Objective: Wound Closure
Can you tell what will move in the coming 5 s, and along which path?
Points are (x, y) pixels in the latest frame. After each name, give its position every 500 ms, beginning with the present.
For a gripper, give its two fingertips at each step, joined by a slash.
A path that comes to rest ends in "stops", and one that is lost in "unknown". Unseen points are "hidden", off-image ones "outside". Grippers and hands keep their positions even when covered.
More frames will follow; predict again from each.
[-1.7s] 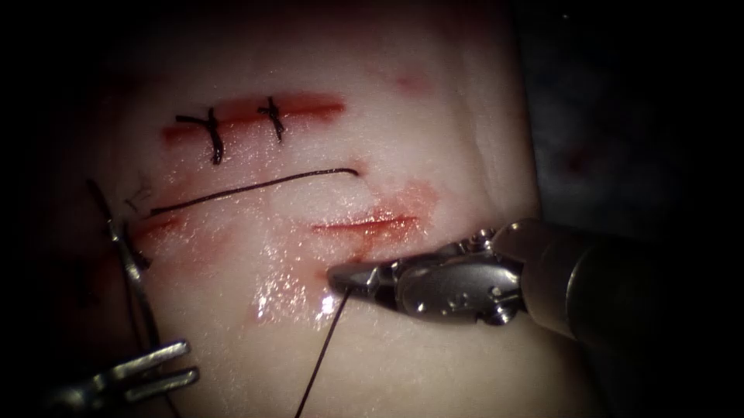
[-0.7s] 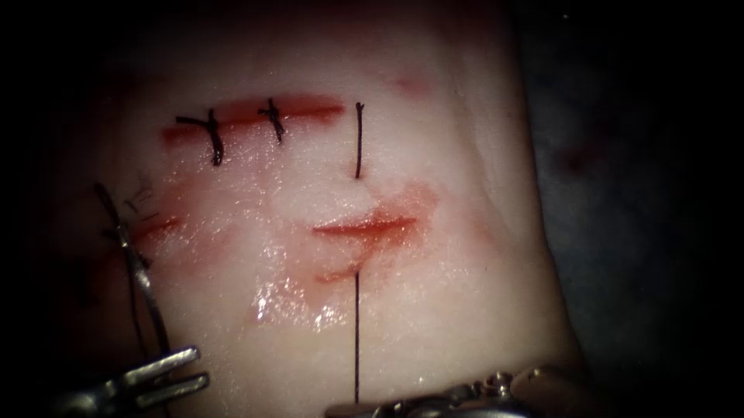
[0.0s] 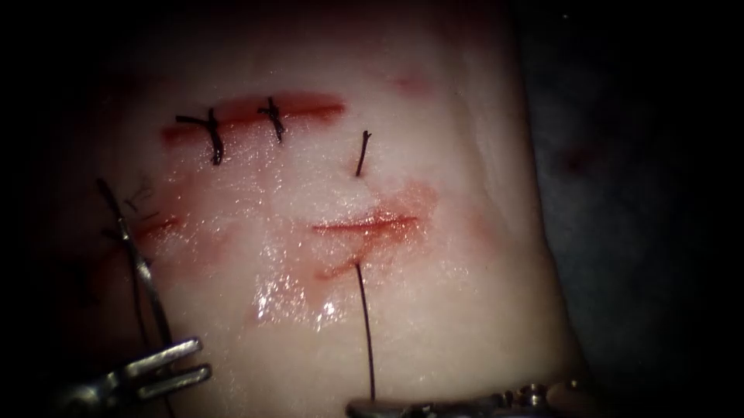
curved suture needle: (153, 301) (159, 299) (164, 299) (165, 301) (163, 299) (162, 297) (158, 288) (148, 250) (149, 164) (189, 164) (205, 162)
black suture thread: (262, 304) (264, 304) (265, 304) (265, 304) (264, 301) (262, 298) (259, 295) (250, 287) (226, 270) (221, 255) (219, 250)
left gripper: (200, 344)/(209, 372) (209, 344)/(218, 372) (216, 346)/(225, 373) (217, 349)/(227, 376) (214, 347)/(224, 374) (213, 345)/(223, 371) (210, 335)/(220, 362) (205, 294)/(216, 322) (205, 182)/(225, 221) (195, 127)/(256, 227) (140, 149)/(197, 296)
right gripper: (349, 406)/(350, 416) (394, 245)/(383, 292) (400, 139)/(382, 202) (350, 131)/(339, 164) (331, 122)/(328, 133) (331, 108)/(328, 118) (334, 98)/(330, 111) (337, 89)/(332, 112) (355, 79)/(344, 146) (424, 109)/(420, 180) (440, 149)/(437, 222)

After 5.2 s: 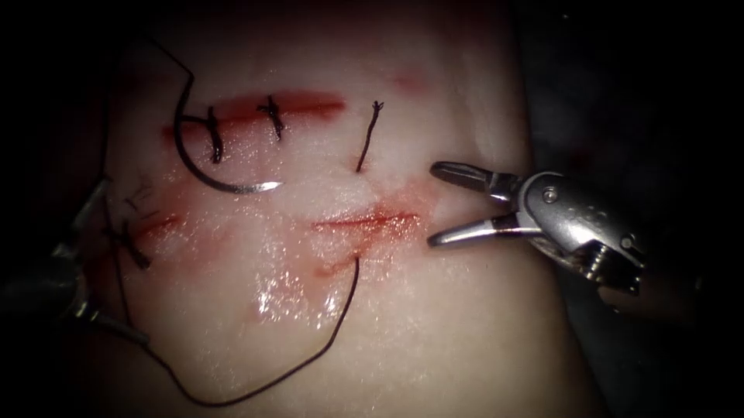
curved suture needle: (205, 160) (205, 160) (204, 160) (201, 158) (200, 158) (199, 159) (198, 159) (199, 160) (200, 165) (200, 178) (201, 185)
black suture thread: (219, 250) (219, 250) (217, 249) (213, 244) (233, 234) (254, 223) (269, 213) (265, 205) (262, 201) (259, 205) (256, 206)
left gripper: (106, 179)/(149, 340) (136, 232)/(141, 239) (135, 260)/(139, 267) (143, 288)/(144, 297) (184, 260)/(185, 271) (224, 232)/(226, 246) (263, 207)/(264, 223) (293, 194)/(295, 209) (312, 201)/(315, 215) (315, 235)/(319, 249) (309, 229)/(313, 244)
right gripper: (431, 168)/(429, 242) (420, 180)/(417, 254) (418, 181)/(414, 256) (408, 185)/(404, 256) (376, 201)/(374, 251) (344, 217)/(343, 247) (313, 230)/(313, 244) (288, 231)/(288, 245) (279, 214)/(276, 236) (293, 171)/(286, 211) (295, 169)/(288, 213)

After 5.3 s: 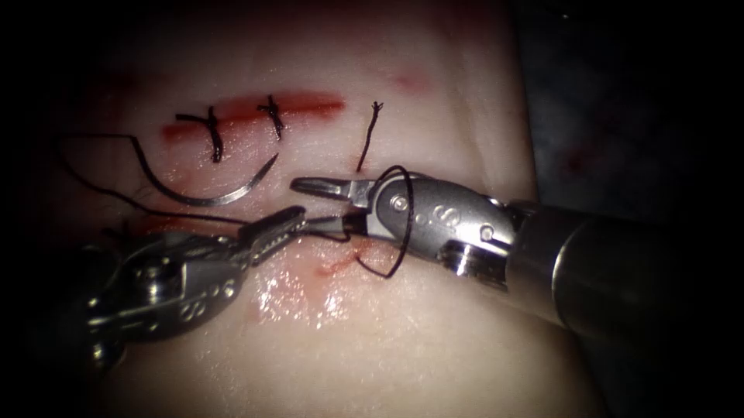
curved suture needle: (201, 186) (201, 186) (201, 186) (201, 186) (210, 194) (226, 207) (229, 209) stops
black suture thread: (253, 204) (250, 200) (249, 203) (252, 203) (263, 208) (279, 215) (282, 208) (284, 203) (282, 201) (279, 203) (274, 218)
left gripper: (301, 210)/(306, 226) (300, 156)/(303, 172) (325, 156)/(327, 171) (330, 191)/(333, 201) (351, 206)/(354, 214) (381, 206)/(385, 217) (385, 193)/(387, 206) (388, 183)/(390, 197) (388, 179)/(390, 194) (378, 180)/(380, 195) (353, 180)/(355, 194)
right gripper: (292, 183)/(287, 225) (280, 251)/(288, 294) (259, 276)/(276, 322) (297, 212)/(304, 256) (336, 171)/(331, 213) (374, 145)/(358, 186) (376, 126)/(355, 170) (374, 108)/(349, 156) (362, 99)/(339, 141) (351, 97)/(343, 111) (344, 136)/(337, 150)

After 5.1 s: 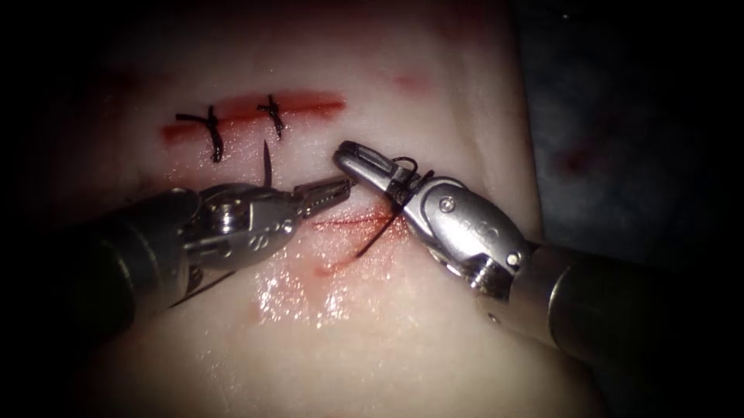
curved suture needle: (232, 211) (224, 204) (215, 196) (214, 186) (217, 181) (222, 176) (225, 174) (226, 177) (223, 178) (213, 177) (209, 179)
black suture thread: (273, 221) (271, 189) (268, 158) (268, 130) (274, 125) (283, 126) (285, 130) (284, 134) (281, 151) (276, 187) (268, 216)
left gripper: (348, 180)/(350, 194) (343, 117)/(345, 132) (338, 54)/(340, 69) (337, 0)/(341, 14) outside outside outside outside outside (329, 168)/(335, 183) (321, 210)/(326, 225)
right gripper: (343, 144)/(336, 158) (349, 185)/(341, 197) (355, 226)/(346, 236) (357, 264)/(348, 274) (357, 272)/(348, 282) (362, 285)/(352, 295) (361, 300)/(351, 310) (359, 313)/(349, 323) (358, 306)/(343, 331) (356, 273)/(325, 332) (348, 204)/(329, 242)

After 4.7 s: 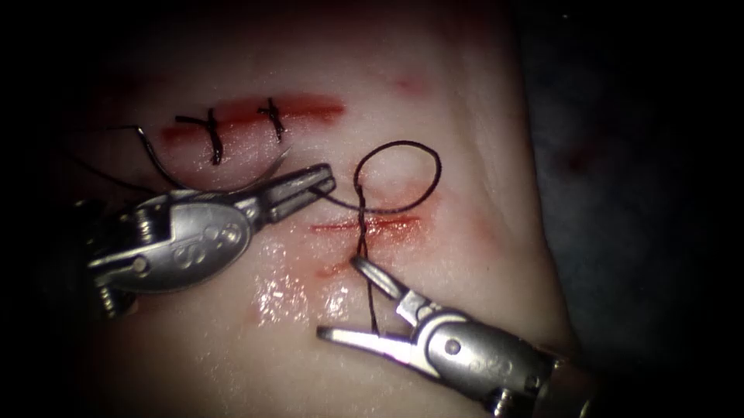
curved suture needle: (209, 176) (208, 180) (205, 189) stops
black suture thread: (273, 202) (265, 225) (274, 229) (280, 236) (281, 241) (279, 246) (277, 248) (274, 251) (270, 258) (259, 273) (250, 310)
left gripper: (329, 168)/(335, 183) (316, 238)/(321, 253) (355, 233)/(359, 247) (367, 211)/(371, 225) (365, 200)/(368, 215) (359, 201)/(362, 216) (351, 206)/(353, 220) (346, 212)/(349, 226) (344, 233)/(347, 247) (332, 312)/(334, 325) outside
right gripper: (355, 260)/(319, 333) (343, 166)/(336, 181) (331, 148)/(328, 165) (332, 211)/(335, 228) (354, 279)/(362, 293) (358, 306)/(379, 321) (350, 315)/(386, 336) (341, 307)/(390, 335) (352, 312)/(369, 324) (368, 310)/(377, 320) (369, 269)/(378, 280)

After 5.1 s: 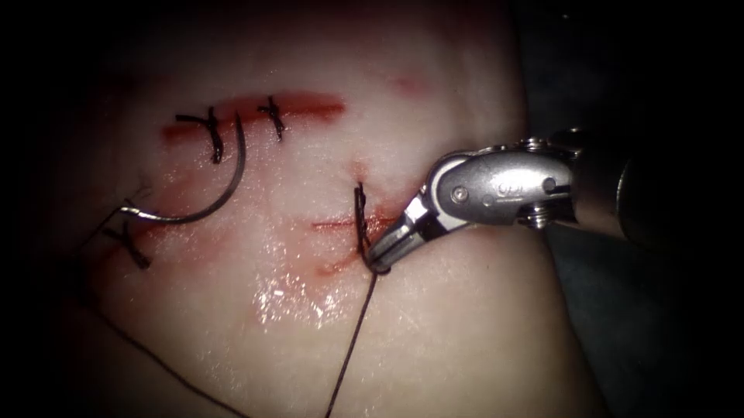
black suture thread: (249, 318) (262, 322) (274, 324) (277, 318) (266, 313) (262, 295) (264, 273) (266, 251) (269, 239) (279, 248) (286, 255)
left gripper: outside outside outside outside outside (332, 344)/(331, 365) (324, 284)/(323, 303) (312, 209)/(312, 227) (322, 182)/(321, 197) (359, 224)/(359, 238) (381, 247)/(381, 262)
right gripper: (369, 259)/(378, 271) (365, 214)/(373, 227) (361, 173)/(368, 186) (353, 151)/(363, 172) (341, 146)/(362, 208) (308, 198)/(315, 229) (289, 228)/(291, 244) (278, 244)/(280, 261) (291, 226)/(292, 243) (333, 190)/(331, 206) (356, 179)/(351, 194)

